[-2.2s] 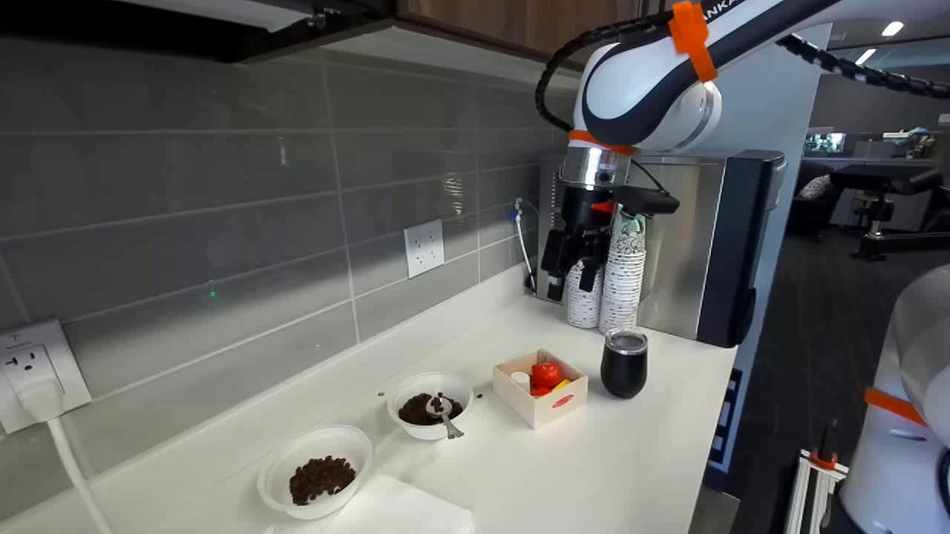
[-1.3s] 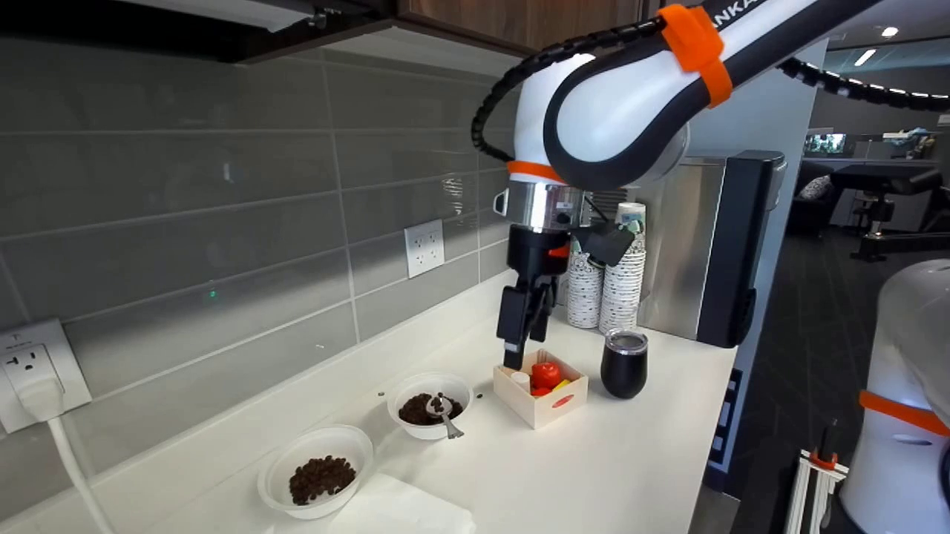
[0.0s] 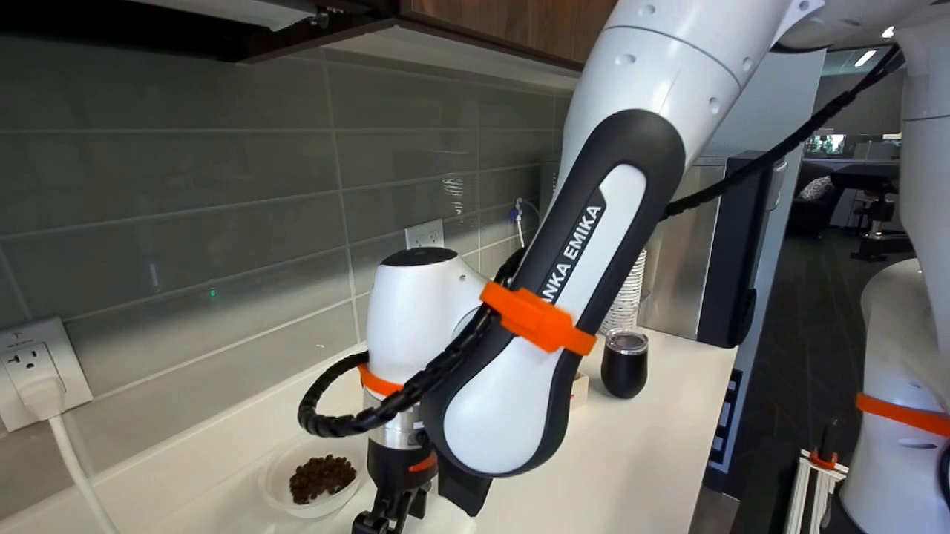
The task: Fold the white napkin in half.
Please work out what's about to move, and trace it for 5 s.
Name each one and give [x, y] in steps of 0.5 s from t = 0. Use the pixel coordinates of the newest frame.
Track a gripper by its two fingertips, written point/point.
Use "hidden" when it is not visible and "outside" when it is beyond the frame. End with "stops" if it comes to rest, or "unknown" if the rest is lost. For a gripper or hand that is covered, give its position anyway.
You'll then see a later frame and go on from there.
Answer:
white napkin: [383, 521] hidden hidden hidden [408, 519] [460, 504] [531, 474] [552, 448] hidden hidden hidden
gripper: [414, 515]/outside outside outside outside outside [483, 485]/[482, 489] [555, 425]/[554, 428] [583, 384]/[583, 386] [575, 447]/[575, 449] [521, 500]/[521, 503] [495, 526]/[495, 529]

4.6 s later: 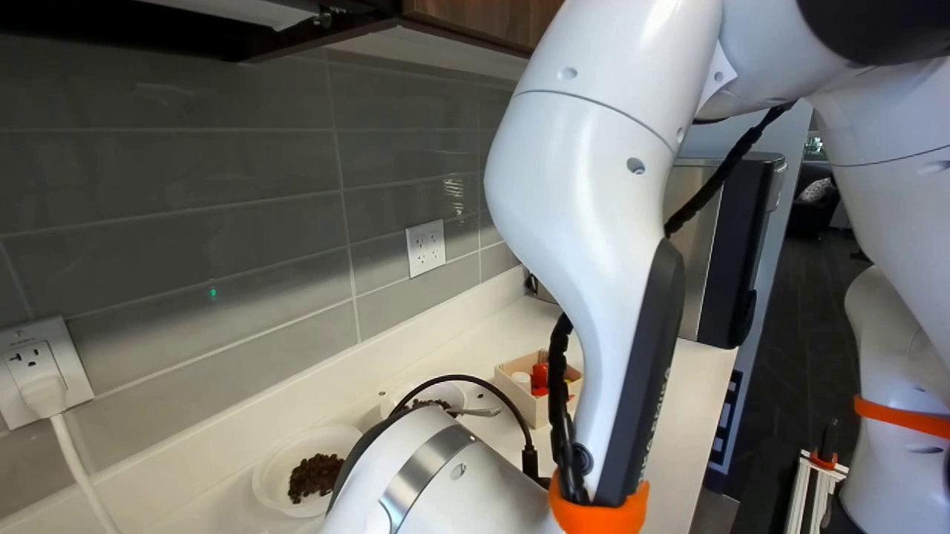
white napkin: hidden hidden hidden hidden [445, 500] hidden hidden [413, 507] [376, 505] [376, 508] hidden
gripper: [511, 507]/[511, 510] [494, 529]/[494, 532] outside outside [461, 486]/[461, 489] [512, 399]/[511, 401] [537, 426]/[536, 428] [475, 476]/[474, 478] [410, 484]/[409, 486] outside outside

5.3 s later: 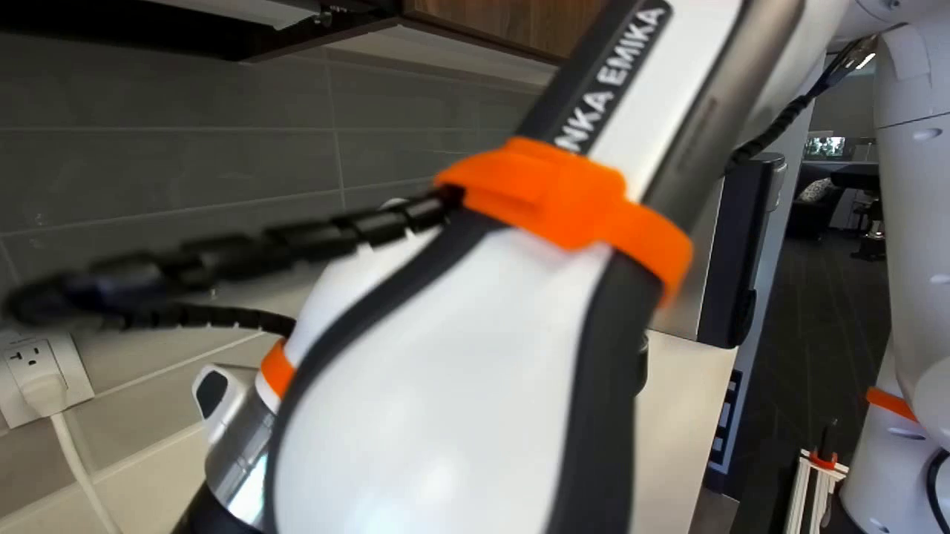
white napkin: hidden hidden [300, 521] [336, 530] [374, 531] [398, 527] [405, 524] [401, 525] hidden hidden hidden

